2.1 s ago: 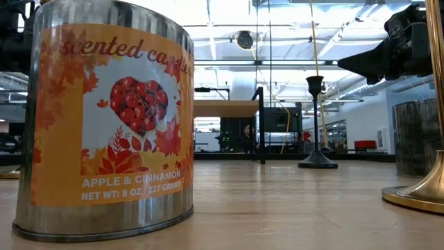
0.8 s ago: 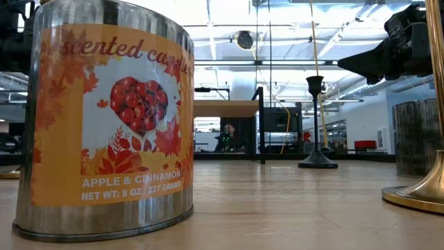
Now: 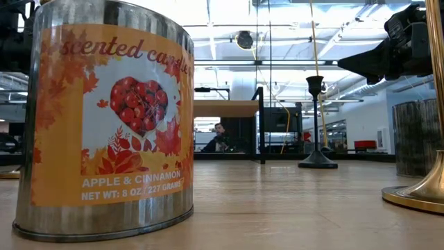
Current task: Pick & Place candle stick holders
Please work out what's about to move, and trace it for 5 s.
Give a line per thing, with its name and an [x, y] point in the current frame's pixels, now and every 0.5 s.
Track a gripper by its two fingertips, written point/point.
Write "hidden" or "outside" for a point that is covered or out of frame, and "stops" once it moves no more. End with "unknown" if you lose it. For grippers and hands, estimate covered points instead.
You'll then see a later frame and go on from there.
brass candlestick holder: [33, 94] [33, 94] [33, 94] [33, 94] [33, 94] [33, 94] [33, 94] [36, 91] [38, 87] [41, 84] hidden
robot's left gripper: [122, 75]/[122, 74] [122, 75]/[122, 74] [122, 75]/[122, 74] [122, 72]/[122, 71] [121, 66]/[120, 65] [117, 55]/[113, 52] [107, 54]/[97, 46] [89, 94]/[74, 86] [86, 82]/[64, 73] [83, 87]/[81, 86] [125, 26]/[124, 24]
robot's right gripper: [341, 70]/[341, 70] [341, 70]/[341, 70] [341, 70]/[341, 70] [341, 70]/[341, 70] [341, 66]/[341, 66] [345, 26]/[344, 27] [345, 34]/[339, 41] [355, 20]/[344, 30] stops

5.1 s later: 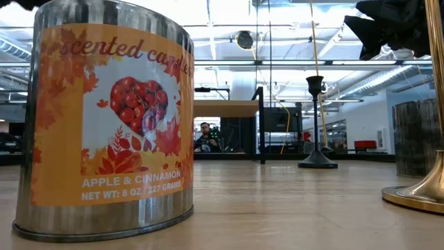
robot's left gripper: [132, 17]/[131, 16] [150, 11]/[151, 11] [156, 58]/[157, 58] [151, 71]/[152, 71] [150, 71]/[153, 70] [145, 72]/[152, 70] [133, 50]/[139, 47] [130, 23]/[131, 13] [135, 23]/[135, 12] [135, 19]/[134, 8] [135, 19]/[134, 8]
robot's right gripper: [356, 17]/[345, 27] [355, 16]/[345, 26] [351, 26]/[340, 35] [348, 34]/[338, 43] [347, 36]/[337, 45] [347, 36]/[337, 45] [358, 35]/[344, 45] [413, 2]/[380, 20] [374, 22]/[347, 35] [328, 87]/[323, 92] [318, 102]/[320, 104]

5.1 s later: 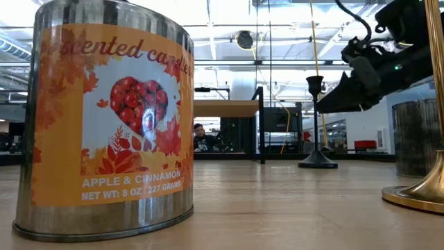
black candlestick holder: [317, 123] [304, 95] [290, 67] [271, 46] [231, 53] [190, 59] hidden hidden hidden hidden hidden
robot's left gripper: [135, 19]/[134, 8] [138, 23]/[137, 13] [136, 20]/[134, 9] [151, 37]/[149, 29] [155, 41]/[154, 33] [154, 42]/[154, 36] [154, 44]/[154, 37] stops
robot's right gripper: [317, 103]/[319, 105] [312, 115]/[313, 117] [303, 94]/[303, 94] [264, 29]/[264, 30] [213, 31]/[213, 32] [194, 61]/[194, 62] [195, 74]/[195, 74] [195, 76]/[196, 77] [195, 77]/[196, 77] [194, 76]/[197, 77] [210, 57]/[212, 59]

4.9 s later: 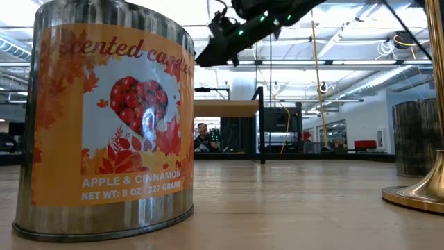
brass candlestick holder: [436, 97] [436, 97] [436, 97] [436, 97] [436, 97] [425, 90] [349, 50] [234, 21] [237, 52] [240, 67] [240, 67]
robot's left gripper: [154, 45]/[153, 38] [152, 44]/[151, 36] [150, 25]/[148, 14] [150, 3]/outside outside outside outside [152, 6]/outside [161, 11]/outside stops
robot's right gripper: [203, 61]/[207, 64] [263, 43]/[259, 46] [360, 36]/[341, 44] [412, 17]/[371, 33] outside/[429, 13] outside/[434, 15] [290, 17]/[289, 18] outside [235, 50]/[235, 51] [237, 66]/[238, 66] [233, 65]/[238, 66]

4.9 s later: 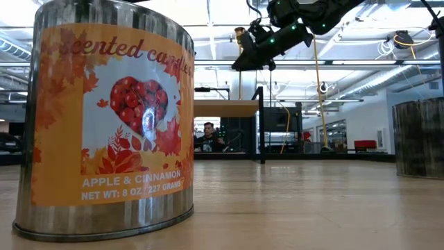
robot's left gripper: [161, 11]/outside [148, 47]/[145, 37] [127, 94]/[128, 88] [130, 125]/[134, 125] [119, 133]/[126, 133] [118, 138]/[120, 137] [131, 118]/[132, 118] [153, 46]/[154, 46] [149, 62]/[150, 62] [146, 78]/[146, 78] [150, 83]/[152, 83]
robot's right gripper: [234, 65]/[237, 66] [235, 69]/[242, 71] [248, 65]/[255, 67] [271, 65]/[277, 67] [281, 51]/[281, 61] [325, 34]/[310, 50] [328, 39]/[312, 54] stops

